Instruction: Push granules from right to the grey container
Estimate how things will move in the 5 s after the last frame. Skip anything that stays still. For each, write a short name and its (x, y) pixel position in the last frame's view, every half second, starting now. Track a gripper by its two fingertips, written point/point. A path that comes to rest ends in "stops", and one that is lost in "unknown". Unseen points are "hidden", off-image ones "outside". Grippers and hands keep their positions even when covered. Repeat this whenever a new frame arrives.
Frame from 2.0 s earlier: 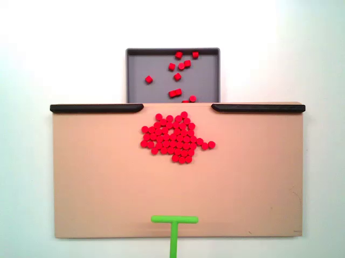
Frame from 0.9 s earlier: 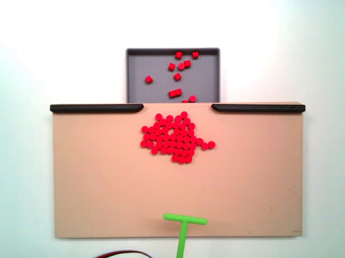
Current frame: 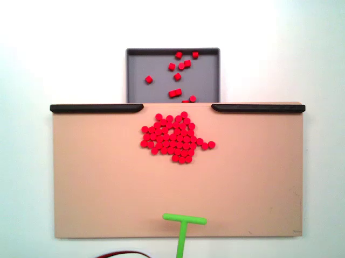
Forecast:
green T-shaped pusher: (182, 237) (180, 237) (211, 243) (241, 242) (255, 216) (255, 178) (253, 153) (252, 145) (252, 142) (246, 141) (239, 142)
black robot gripper: outside outside outside (282, 242)/(275, 257) (283, 215)/(276, 236) (282, 175)/(275, 197) (280, 149)/(273, 171) (278, 141)/(272, 163) (278, 138)/(272, 160) (272, 135)/(266, 158) (264, 136)/(259, 158)

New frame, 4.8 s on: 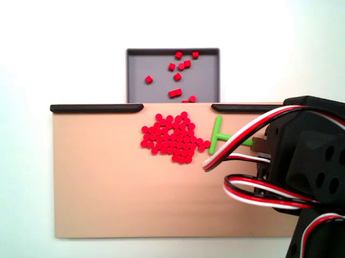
green T-shaped pusher: (241, 141) (234, 144) (227, 142) (225, 140) (222, 136) (218, 132) (219, 128) (218, 126) (214, 123) (209, 119) (199, 126)
pile of red granules: (174, 138) (173, 138) (172, 138) (171, 137) (170, 137) (170, 136) (169, 135) (168, 135) stops
black robot gripper: (267, 135)/(262, 157) (260, 137)/(255, 160) (252, 135)/(247, 158) (250, 135)/(244, 157) (248, 133)/(239, 154) (245, 132)/(233, 152) (245, 130)/(232, 150) (242, 130)/(227, 148) (237, 130)/(220, 145) (230, 130)/(211, 142) (218, 140)/(197, 150)

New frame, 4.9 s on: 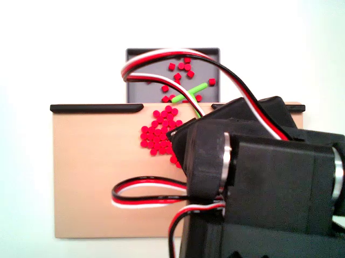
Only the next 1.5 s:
green T-shaped pusher: (202, 116) (188, 164) (174, 212) (171, 222)
black robot gripper: (222, 129)/(201, 140) (203, 186)/(182, 192) (185, 243)/(163, 244) (182, 254)/(159, 254)

